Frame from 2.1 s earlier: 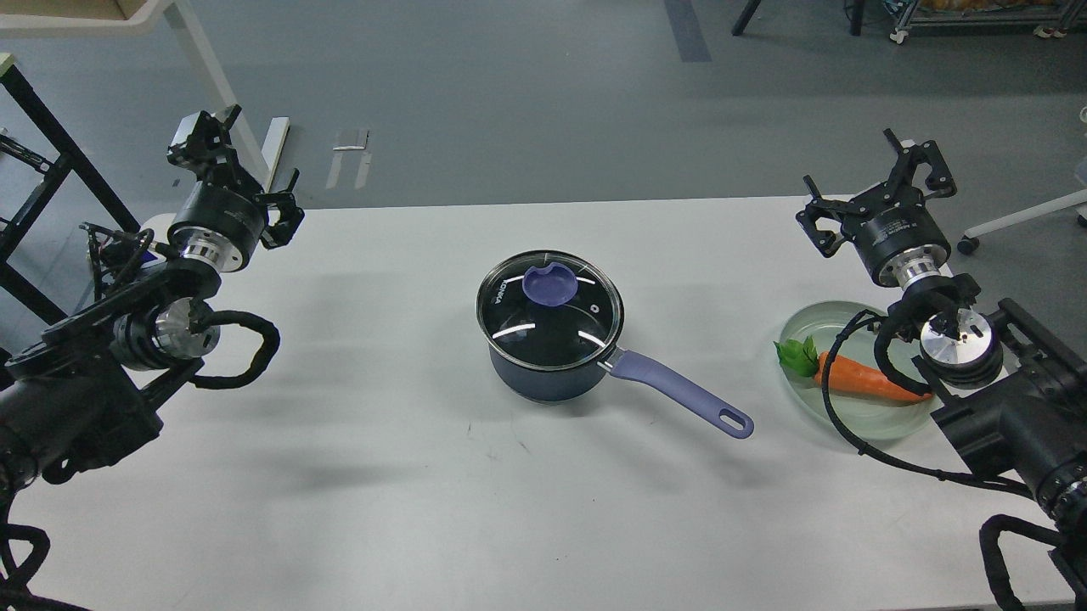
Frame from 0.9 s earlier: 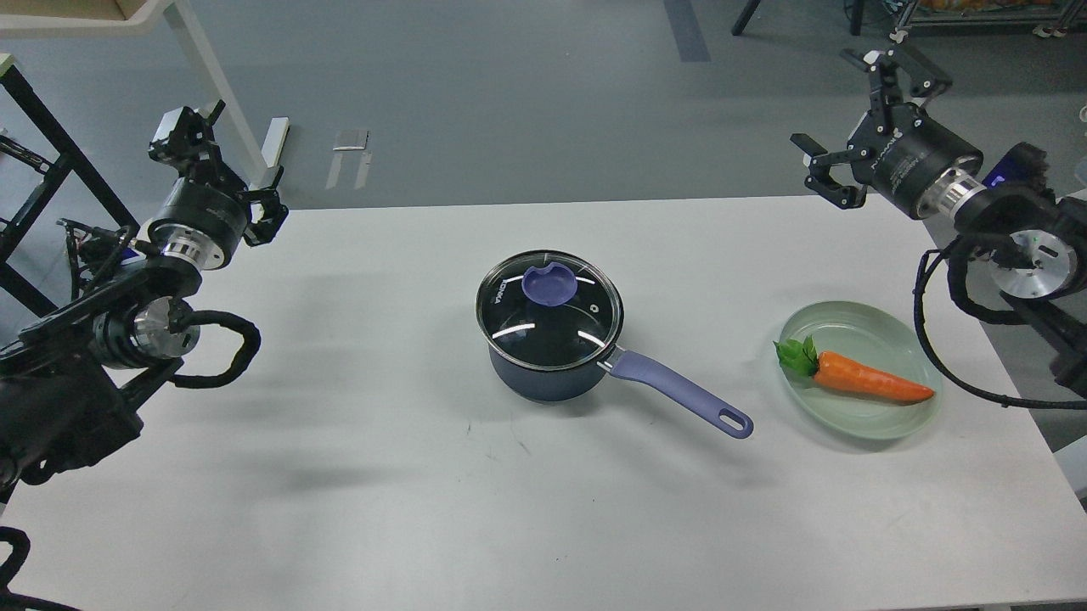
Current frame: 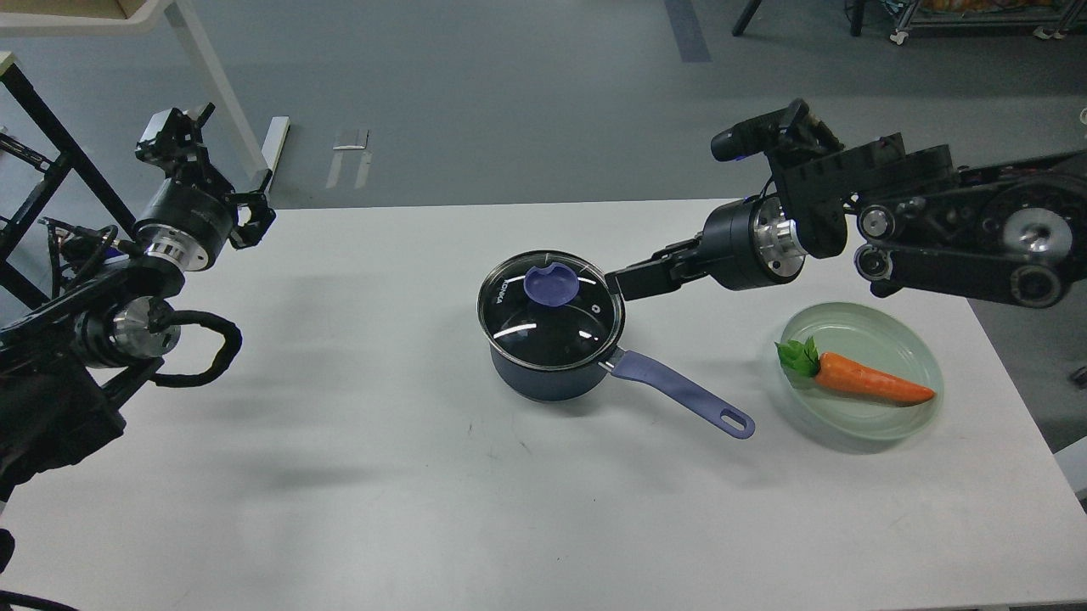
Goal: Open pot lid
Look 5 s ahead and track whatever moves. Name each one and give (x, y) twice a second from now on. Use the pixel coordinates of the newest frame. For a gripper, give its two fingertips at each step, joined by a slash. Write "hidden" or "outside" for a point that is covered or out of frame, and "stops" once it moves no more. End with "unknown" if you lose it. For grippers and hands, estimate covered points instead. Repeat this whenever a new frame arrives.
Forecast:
robot's left gripper: (203, 108)/(258, 167) (181, 95)/(239, 156) (167, 92)/(226, 154) (154, 87)/(215, 150) (157, 88)/(217, 150) (253, 52)/(284, 122) (494, 107)/(456, 123) (546, 271)/(505, 227) (555, 307)/(519, 258) (557, 305)/(524, 261) (551, 312)/(532, 285)
robot's right gripper: (611, 287)/(666, 261) (625, 369)/(662, 333) (634, 396)/(667, 365) (668, 406)/(694, 382) (682, 409)/(697, 395) (680, 409)/(693, 397) (679, 410)/(693, 398) (674, 418)/(687, 405) (670, 420)/(682, 407) stops

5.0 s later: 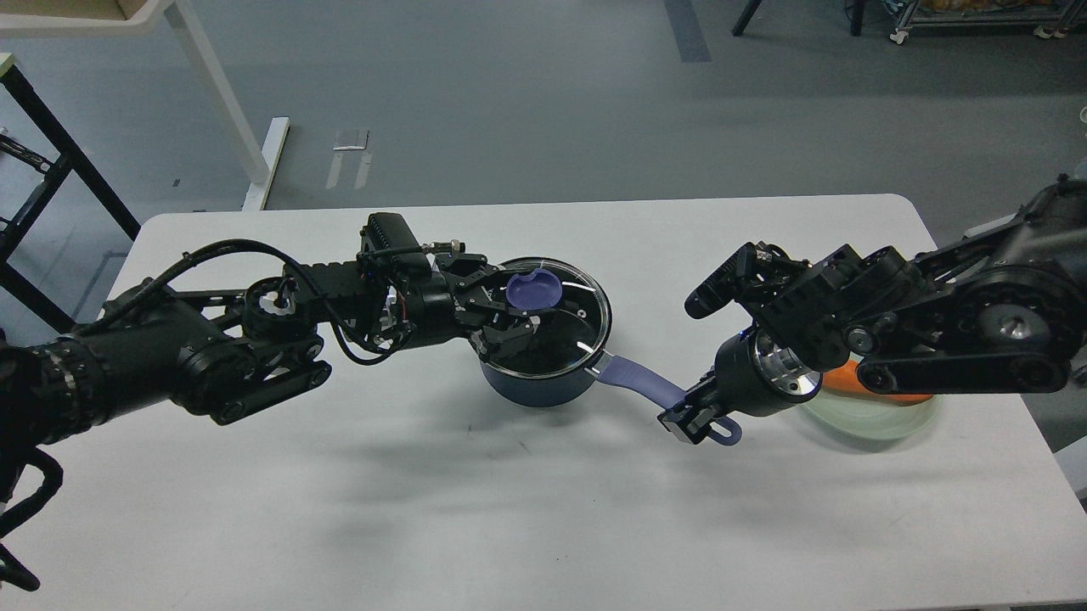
glass lid with purple knob: (540, 317) (538, 292) (309, 282) (285, 352) (305, 372) stops
robot's left gripper: (551, 312)/(532, 285) (540, 278)/(523, 254) (315, 269)/(293, 249) (286, 341)/(263, 324) (309, 367)/(281, 346) (310, 374)/(269, 342) (259, 266)/(202, 255) (216, 140)/(193, 186) (236, 93)/(259, 158) (230, 117)/(276, 178) (241, 113)/(298, 169)
robot's right gripper: (664, 418)/(677, 405) (666, 417)/(679, 404) (668, 418)/(681, 404) (667, 417)/(680, 404) (664, 412)/(677, 399) (658, 416)/(683, 392) (638, 396)/(686, 356) (619, 200)/(671, 212) (774, 15)/(756, 103) outside/(803, 42) (871, 66)/(791, 114)

